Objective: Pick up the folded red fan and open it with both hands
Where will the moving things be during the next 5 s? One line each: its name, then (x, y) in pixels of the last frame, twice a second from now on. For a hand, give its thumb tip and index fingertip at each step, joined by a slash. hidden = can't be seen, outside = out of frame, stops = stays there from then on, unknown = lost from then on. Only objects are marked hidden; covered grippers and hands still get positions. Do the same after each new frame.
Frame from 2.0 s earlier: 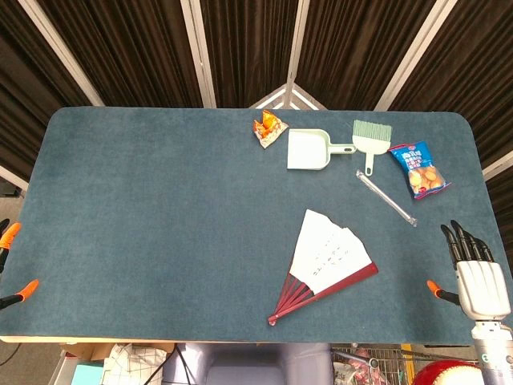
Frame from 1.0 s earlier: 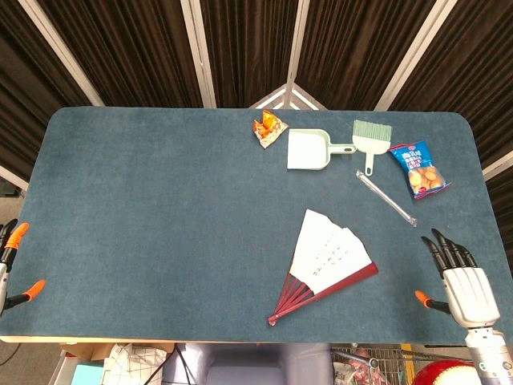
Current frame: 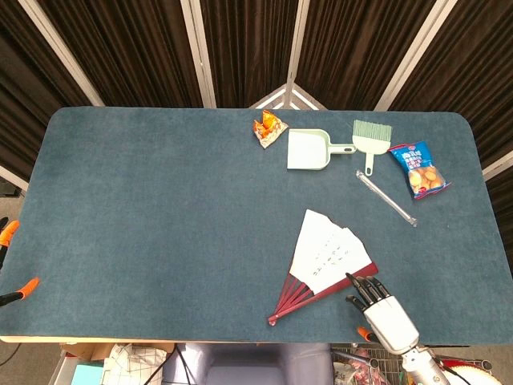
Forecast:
red and white folding fan: (325, 262) (325, 262) (325, 262) (325, 262) (325, 262) (325, 262) (325, 262) (327, 262) (328, 265) (328, 267) (317, 275)
right robot hand: (358, 328)/(347, 298) (347, 321)/(337, 292) (337, 315)/(328, 289) (327, 310)/(319, 288) (318, 306)/(312, 288) (312, 304)/(307, 290) (310, 303)/(306, 290) (311, 303)/(307, 290) (313, 303)/(308, 291) (314, 304)/(308, 293) (301, 304)/(303, 298)

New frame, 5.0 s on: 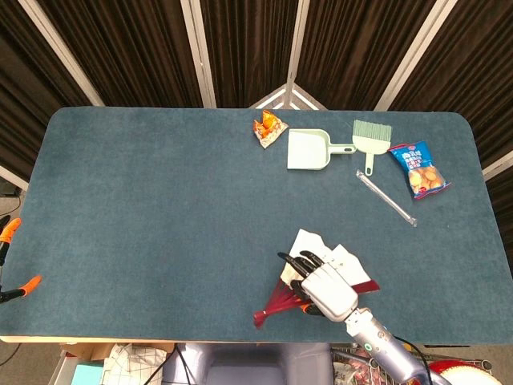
red and white folding fan: (317, 275) (289, 263) (258, 253) (215, 256) (180, 280) (171, 286) (175, 286) (179, 281) (182, 283) (182, 286) (182, 288)
left robot hand: (40, 277)/(19, 219) (41, 275)/(21, 217) (44, 272)/(24, 215) (57, 272)/(42, 215) (103, 272)/(98, 223) (136, 282)/(147, 241) (150, 276)/(155, 257) (152, 265)/(148, 263) (154, 263)/(150, 260) (163, 274)/(176, 256) (168, 277)/(176, 264)
right robot hand: (301, 304)/(303, 298) (276, 267)/(284, 263) (248, 253)/(257, 248) (205, 256)/(215, 252) (171, 282)/(179, 276) (161, 290)/(168, 283) (164, 290)/(172, 283) (170, 285)/(178, 279) (172, 287)/(180, 281) (174, 290)/(182, 283) (176, 292)/(184, 286)

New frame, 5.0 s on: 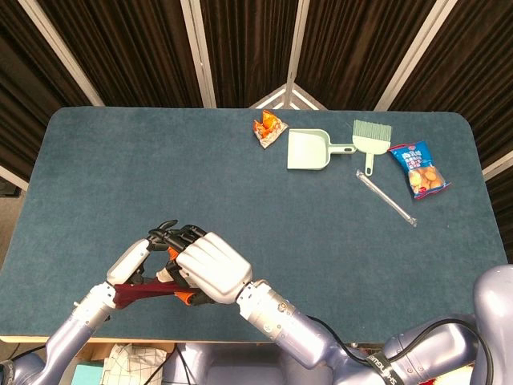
red and white folding fan: (182, 288) (180, 278) (193, 263) (204, 251) (215, 240) (227, 229) (246, 213) (265, 207) (271, 213) (276, 204) (280, 205)
left robot hand: (168, 277)/(176, 264) (163, 274)/(167, 265) (161, 262)/(161, 250) (168, 255)/(166, 244) (166, 253)/(165, 241) (159, 249)/(159, 237) (161, 244)/(163, 233) (167, 240)/(168, 229) (178, 238)/(180, 229) (183, 236)/(184, 227) (186, 236)/(188, 226)
right robot hand: (176, 292)/(184, 286) (187, 283)/(197, 278) (212, 274)/(216, 265) (235, 261)/(234, 254) (246, 242)/(255, 244) (264, 233)/(273, 235) (289, 233)/(293, 226) (310, 229)/(313, 218) (313, 231)/(316, 222) (321, 226)/(324, 218) (327, 227)/(331, 220)

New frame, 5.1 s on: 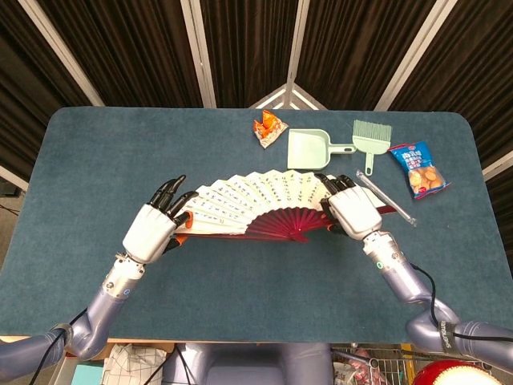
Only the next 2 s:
red and white folding fan: (281, 205) (291, 213) (315, 230) stops
left robot hand: (187, 236)/(188, 226) (189, 233)/(202, 203) (179, 231)/(191, 192) (127, 236)/(137, 190) (78, 250)/(79, 202)
right robot hand: (329, 228)/(333, 221) (342, 236)/(343, 228) (367, 266)/(345, 229) (382, 252)/(365, 212) (397, 265)/(394, 220)

